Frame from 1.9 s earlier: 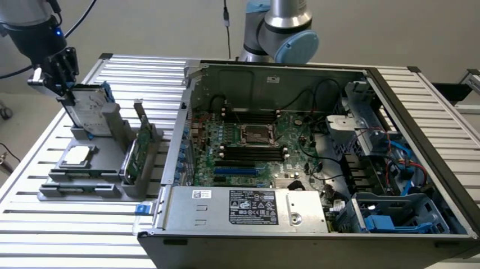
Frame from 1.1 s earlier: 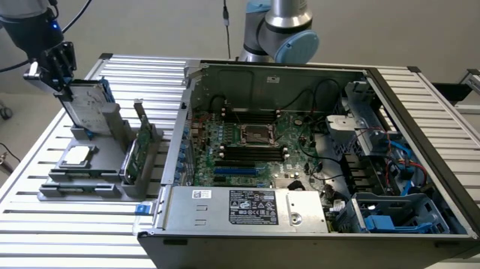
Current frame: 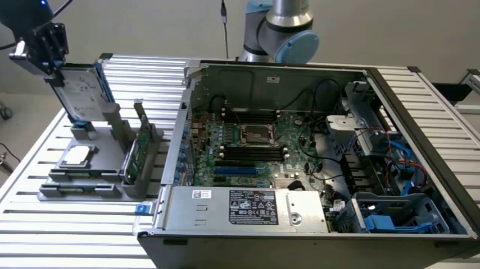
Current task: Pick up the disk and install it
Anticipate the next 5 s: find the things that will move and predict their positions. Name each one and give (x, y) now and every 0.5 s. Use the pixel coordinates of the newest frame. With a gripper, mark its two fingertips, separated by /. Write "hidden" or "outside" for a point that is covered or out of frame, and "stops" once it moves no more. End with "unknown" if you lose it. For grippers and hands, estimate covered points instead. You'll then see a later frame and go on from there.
hard disk in blue caddy: (83, 94) (80, 85) (77, 76) (78, 69) (80, 62) (86, 57) (95, 53) (106, 48) (117, 44) (129, 42) (140, 39)
gripper: (67, 81)/(62, 88) (62, 72)/(57, 79) (59, 63)/(53, 69) (59, 55)/(54, 61) (61, 49)/(56, 55) (68, 43)/(63, 50) (77, 38)/(72, 45) (87, 33)/(82, 40) (98, 30)/(94, 36) (110, 27)/(105, 33) (121, 24)/(118, 31)

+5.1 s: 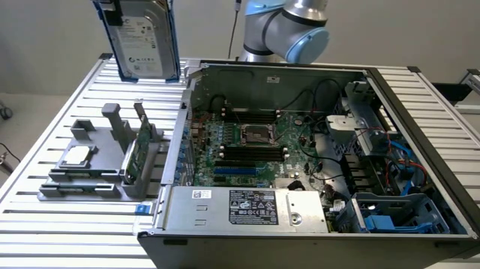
hard disk in blue caddy: (143, 39) (154, 37) (167, 37) (179, 37) (193, 37) (206, 39) (221, 41) (235, 43) (249, 46) (265, 49) (280, 52)
gripper: (124, 24)/(120, 30) (136, 21)/(133, 28) (149, 20)/(146, 26) (162, 20)/(159, 26) (175, 21)/(173, 27) (188, 22)/(187, 29) (201, 23)/(200, 31) (215, 25)/(215, 33) (230, 28)/(230, 36) (245, 31)/(246, 39) (260, 35)/(262, 43)

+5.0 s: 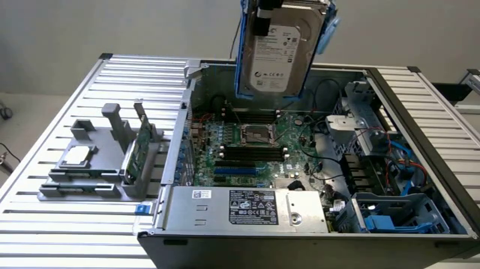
hard disk in blue caddy: (280, 52) (293, 56) (307, 61) (319, 66) (331, 71) (343, 77) (356, 85) (369, 93) (383, 102) (396, 111) (408, 121)
gripper: (260, 35)/(262, 43) (274, 39)/(276, 48) (285, 44)/(288, 53) (295, 50)/(299, 59) (306, 56)/(310, 66) (316, 63)/(321, 74) (327, 71)/(333, 82) (340, 79)/(347, 91) (351, 87)/(359, 100) (363, 95)/(372, 109) (378, 102)/(388, 117)

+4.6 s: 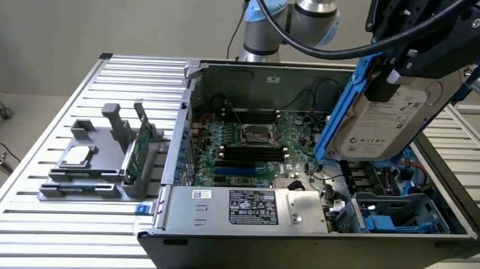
hard disk in blue caddy: (398, 113) (411, 123) (422, 132) (431, 140) (436, 148) (440, 153) (443, 157) (441, 161) (438, 164) stops
gripper: (366, 96)/(375, 111) (381, 103)/(391, 118) (398, 110)/(409, 126) (408, 120)/(420, 136) (415, 129)/(428, 146) (420, 133)/(432, 151) (423, 138)/(436, 156) (423, 141)/(435, 158) (419, 145)/(431, 162) stops

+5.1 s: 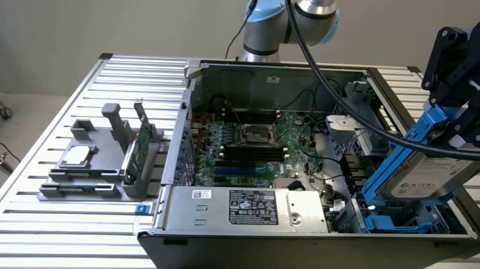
hard disk in blue caddy: (438, 166) (439, 168) (439, 170) (438, 171) (436, 173) (435, 174) (434, 175) (432, 176) stops
gripper: (419, 146)/(430, 163) (419, 148)/(431, 165) (421, 149)/(432, 166) (419, 151)/(430, 168) (418, 152)/(428, 169) (417, 153)/(427, 169) (415, 154)/(426, 170) (413, 154)/(423, 171) stops

